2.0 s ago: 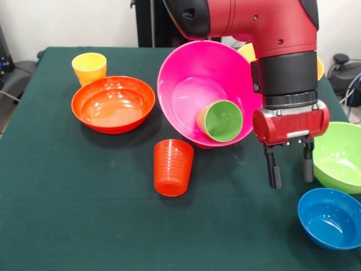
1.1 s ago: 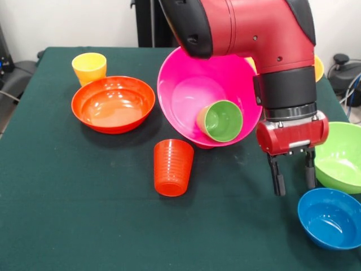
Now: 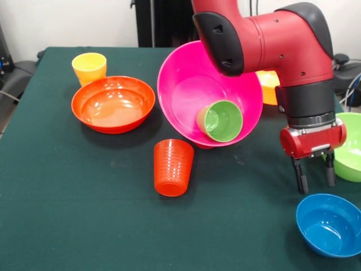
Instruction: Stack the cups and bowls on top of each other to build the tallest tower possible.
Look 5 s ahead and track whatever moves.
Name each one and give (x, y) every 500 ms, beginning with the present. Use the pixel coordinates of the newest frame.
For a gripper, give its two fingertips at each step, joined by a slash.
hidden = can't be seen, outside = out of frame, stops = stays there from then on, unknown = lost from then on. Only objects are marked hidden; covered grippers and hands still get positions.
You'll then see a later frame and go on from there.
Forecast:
robot gripper: (304, 192)/(332, 185) (309, 190)/(337, 182) (304, 173)/(335, 167) (298, 162)/(332, 157) (288, 164)/(321, 161) (267, 146)/(302, 142) (285, 133)/(319, 128) (297, 131)/(331, 125) (295, 129)/(326, 123) (295, 128)/(325, 122) (312, 127)/(341, 120)

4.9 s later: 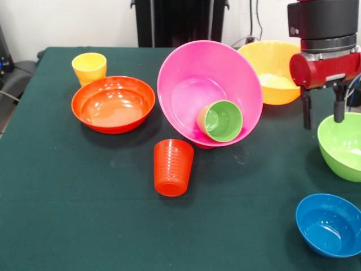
robot gripper: (309, 128)/(339, 121) (322, 126)/(349, 119) (305, 128)/(332, 123) (282, 135)/(309, 130) (277, 139)/(303, 134) (283, 134)/(310, 129) (274, 113)/(307, 109) (269, 101)/(305, 97) (48, 0)/(93, 13) outside (121, 1)/(166, 1)

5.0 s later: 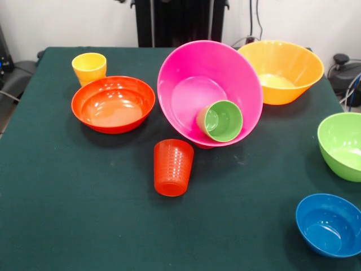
robot gripper: (121, 1)/(166, 1) (169, 12)/(213, 8) (249, 12)/(290, 5) (285, 12)/(325, 5) (282, 22)/(323, 13) (270, 25)/(312, 17) (234, 29)/(278, 21) (227, 41)/(269, 33) (223, 52)/(265, 42) (231, 62)/(271, 51) (260, 70)/(297, 57)

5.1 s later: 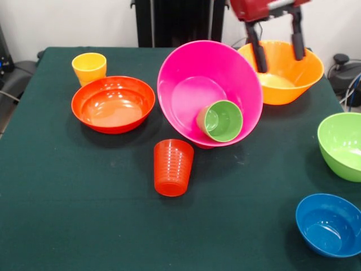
robot gripper: (263, 71)/(300, 58) (320, 69)/(354, 55) (343, 78)/(360, 66) (311, 106)/(346, 96) (285, 115)/(321, 107) (282, 119)/(317, 112) (295, 131)/(329, 124) (289, 142)/(322, 135) (285, 149)/(316, 143) (297, 147)/(328, 140) (305, 147)/(335, 140)

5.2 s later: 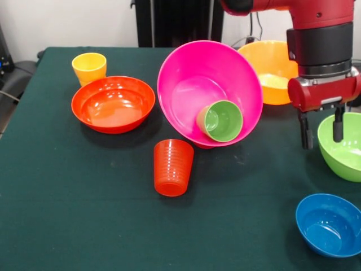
robot gripper: (308, 147)/(338, 140) (296, 154)/(324, 147) (294, 152)/(321, 147) (297, 149)/(324, 144) (297, 145)/(325, 140) (281, 136)/(313, 132) (295, 127)/(327, 123) (309, 125)/(340, 121) (310, 131)/(339, 126) (312, 136)/(340, 131) (314, 139)/(341, 134)

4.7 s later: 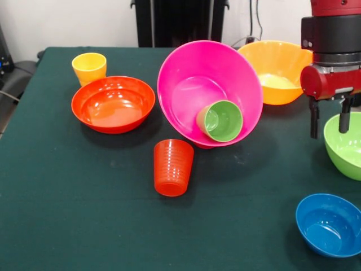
robot gripper: (315, 137)/(343, 132) (314, 141)/(340, 135) (310, 146)/(336, 140) (309, 149)/(333, 143) (312, 148)/(336, 142) (314, 148)/(337, 142) (310, 153)/(334, 146) (308, 155)/(332, 148) (311, 154)/(327, 150) (323, 151)/(333, 148) (331, 145)/(340, 142)

